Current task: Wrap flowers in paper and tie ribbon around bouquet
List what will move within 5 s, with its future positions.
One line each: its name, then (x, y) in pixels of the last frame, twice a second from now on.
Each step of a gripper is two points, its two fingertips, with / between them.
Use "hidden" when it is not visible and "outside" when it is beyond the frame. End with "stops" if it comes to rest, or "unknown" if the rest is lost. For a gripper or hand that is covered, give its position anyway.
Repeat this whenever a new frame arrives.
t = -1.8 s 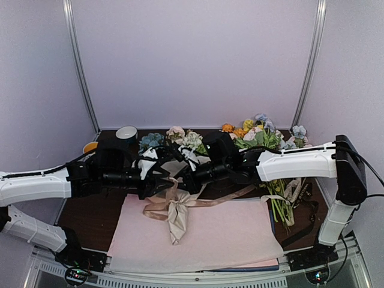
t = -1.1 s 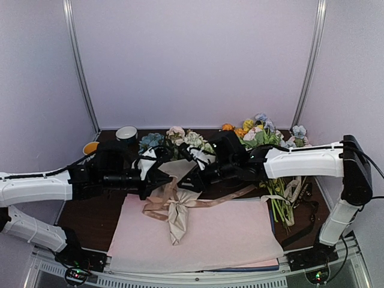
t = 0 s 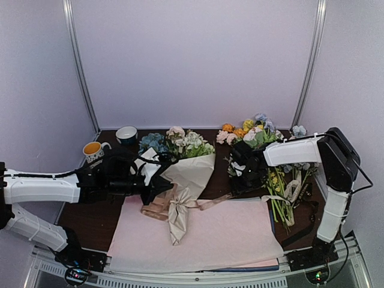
tan satin ribbon: (178, 203) (175, 203) (175, 204) (165, 199) (164, 202) (165, 203) stops
robot's left gripper: (172, 185)/(172, 185) (172, 187)/(172, 187) (171, 188)/(171, 188) (169, 189)/(169, 189) (167, 192)/(167, 192) (169, 193)/(169, 193) (169, 192)/(170, 192) (167, 191)/(170, 194) (161, 182)/(165, 186) (166, 188)/(169, 192) (168, 192)/(169, 193)
robot's right gripper: (232, 194)/(246, 190) (222, 193)/(232, 190) (226, 191)/(227, 191) (157, 136)/(157, 136) (149, 162)/(157, 160) (169, 182)/(174, 178) (168, 188)/(172, 186) (171, 193)/(171, 193) (178, 196)/(179, 195) stops

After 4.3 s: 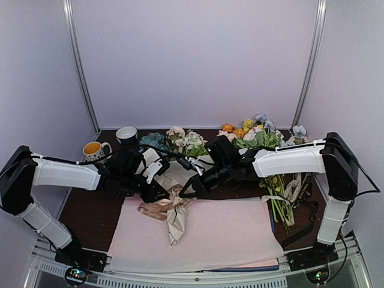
tan satin ribbon: (163, 205) (163, 205) (161, 204) (163, 202) (169, 206) (172, 208) stops
robot's left gripper: (164, 192)/(168, 195) (166, 191)/(169, 195) (164, 183)/(164, 184) (153, 190)/(153, 190) (191, 204)/(191, 205) (180, 190)/(186, 207) (160, 183)/(171, 195) (170, 185)/(170, 186) (167, 186)/(168, 187) (166, 187)/(167, 187) (162, 193)/(162, 193)
robot's right gripper: (180, 195)/(180, 195) (181, 196)/(181, 196) (182, 195)/(182, 195) (177, 174)/(177, 174) (176, 173)/(176, 173) (176, 173)/(176, 173) (167, 176)/(167, 176) (166, 176)/(168, 176) (172, 198)/(177, 196) stops

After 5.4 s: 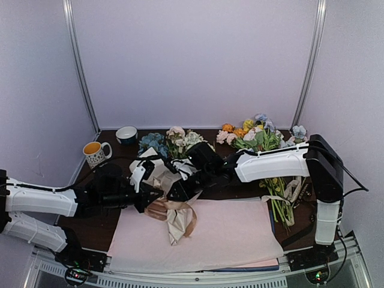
robot's left gripper: (162, 192)/(162, 192) (156, 193)/(157, 194) (141, 188)/(151, 200) (154, 189)/(165, 211) (168, 189)/(175, 202) (174, 196)/(174, 196) (173, 192)/(175, 194) (173, 192)/(173, 192) stops
robot's right gripper: (168, 197)/(172, 195) (173, 198)/(173, 198) (175, 195)/(176, 195) (174, 197)/(174, 197) (174, 198)/(174, 198) (175, 198)/(175, 198) (179, 203)/(182, 201) (180, 182)/(183, 181) (176, 195)/(179, 194) stops

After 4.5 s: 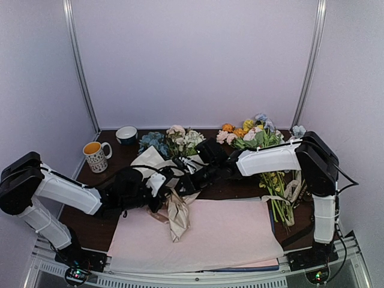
robot's left gripper: (172, 190)/(172, 190) (172, 190)/(172, 190) (172, 192)/(172, 192) (171, 192)/(171, 193) (170, 192)/(171, 192) (165, 189)/(170, 194) (153, 200)/(159, 210) (155, 201)/(156, 201) (144, 207)/(144, 207) (140, 207)/(140, 208) (139, 209)/(139, 209)
robot's right gripper: (173, 193)/(177, 192) (173, 194)/(176, 193) (172, 192)/(175, 191) (173, 196)/(176, 196) (171, 196)/(172, 196) (174, 195)/(174, 195) (177, 194)/(177, 194) (179, 193)/(179, 193) (192, 190)/(192, 190) (198, 195)/(199, 195) (207, 204)/(207, 204)

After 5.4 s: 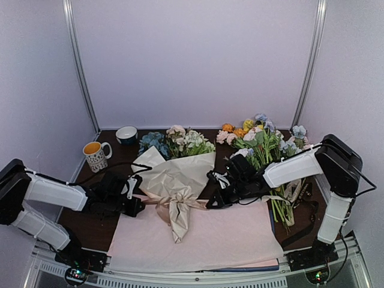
robot's left gripper: (143, 207)/(144, 207) (129, 196)/(141, 200) (129, 198)/(140, 202) (131, 201)/(142, 205) (133, 206)/(143, 210) (135, 205)/(147, 210) (144, 211)/(148, 213) (141, 203)/(142, 203) (141, 205)/(141, 206) (124, 184)/(142, 190) (96, 160)/(118, 162)
robot's right gripper: (207, 206)/(209, 206) (194, 187)/(200, 185) (178, 197)/(183, 194) (178, 201)/(179, 201) (180, 223)/(181, 221) (192, 193)/(200, 190) (191, 201)/(195, 201) (199, 209)/(199, 209) (201, 209)/(202, 209) (206, 170)/(222, 168) (286, 141)/(305, 148)

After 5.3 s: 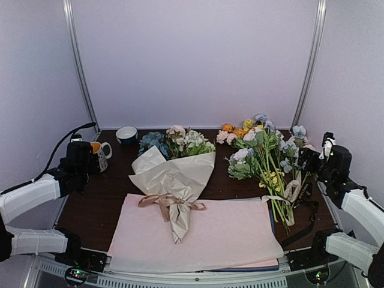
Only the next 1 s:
robot's left gripper: (69, 161)/(92, 158) (60, 175)/(82, 170) (64, 168)/(86, 163)
robot's right gripper: (300, 149)/(319, 157) (309, 154)/(328, 164) (308, 157)/(328, 166)

